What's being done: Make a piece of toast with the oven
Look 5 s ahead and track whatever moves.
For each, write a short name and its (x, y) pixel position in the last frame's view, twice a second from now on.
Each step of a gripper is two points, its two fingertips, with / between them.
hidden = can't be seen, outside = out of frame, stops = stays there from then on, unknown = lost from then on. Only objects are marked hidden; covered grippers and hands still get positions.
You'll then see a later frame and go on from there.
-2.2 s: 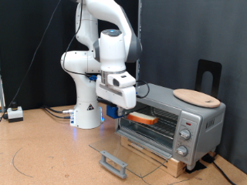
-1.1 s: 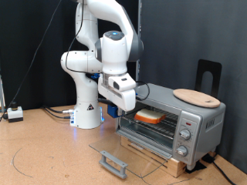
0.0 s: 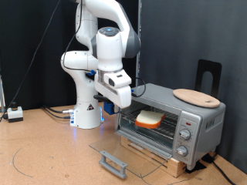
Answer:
slice of bread: (150, 119) (150, 119) (151, 119) (156, 118) stops
fork with blue grip block: (112, 107) (108, 109) (110, 112) (119, 114) (119, 111) (107, 104) (114, 94) (120, 84) (129, 77) (139, 73) (148, 74)
gripper: (114, 111)/(109, 106) (106, 113)/(101, 108) (112, 116)/(106, 112) (122, 117)/(116, 113) (122, 115)/(117, 111) (109, 108)/(105, 104) (113, 100)/(109, 97) (121, 82)/(116, 80) (132, 78)/(126, 76) (142, 75)/(135, 74) (152, 76)/(146, 74)

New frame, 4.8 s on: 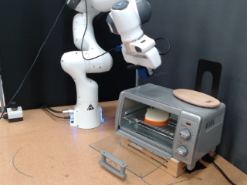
fork with blue grip block: (147, 72) (149, 77) (151, 83) (152, 86) stops
gripper: (149, 74)/(143, 72) (153, 84)/(147, 82) (158, 87)/(150, 84) (162, 73)/(151, 70) (155, 73)/(145, 69) (137, 74)/(129, 70) (117, 78)/(110, 73) (107, 80)/(103, 75) (98, 95)/(105, 85) (95, 100)/(106, 87) (87, 113)/(103, 99)

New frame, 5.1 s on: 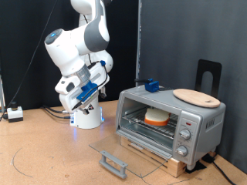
glass oven door with handle: (129, 154) (129, 154) (129, 154) (129, 154) (129, 154) (129, 154) (129, 154) (129, 154) (129, 154) (130, 148) (131, 140)
gripper: (88, 112)/(103, 99) (85, 119)/(99, 103) (73, 132)/(88, 115) (78, 128)/(91, 110) (74, 138)/(87, 120) (68, 147)/(81, 129) (75, 150)/(86, 132) (87, 151)/(97, 133) (93, 150)/(102, 133) (97, 141)/(103, 122) (101, 128)/(106, 108)

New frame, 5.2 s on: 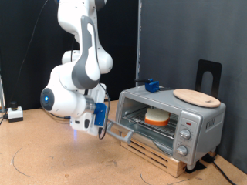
glass oven door with handle: (132, 136) (138, 129) (141, 126) (144, 123) (147, 121) stops
gripper: (105, 122)/(108, 102) (110, 112)/(113, 92) (119, 101)/(120, 82) (123, 96)/(126, 78) (111, 104)/(119, 86) (105, 105)/(113, 86) (96, 111)/(105, 91) (107, 110)/(111, 89) (115, 122)/(119, 100) (123, 129)/(127, 107) (128, 144)/(134, 121)

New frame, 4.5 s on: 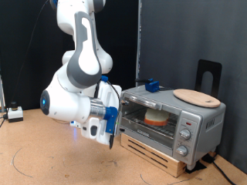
gripper: (123, 129)/(127, 107) (128, 144)/(134, 121) (134, 143)/(139, 120) (143, 161)/(148, 138) (147, 153)/(147, 130) (157, 163)/(157, 140) (165, 170)/(166, 147) (172, 167)/(173, 144) (179, 167)/(180, 145) (182, 165)/(182, 146) (182, 155)/(182, 150)

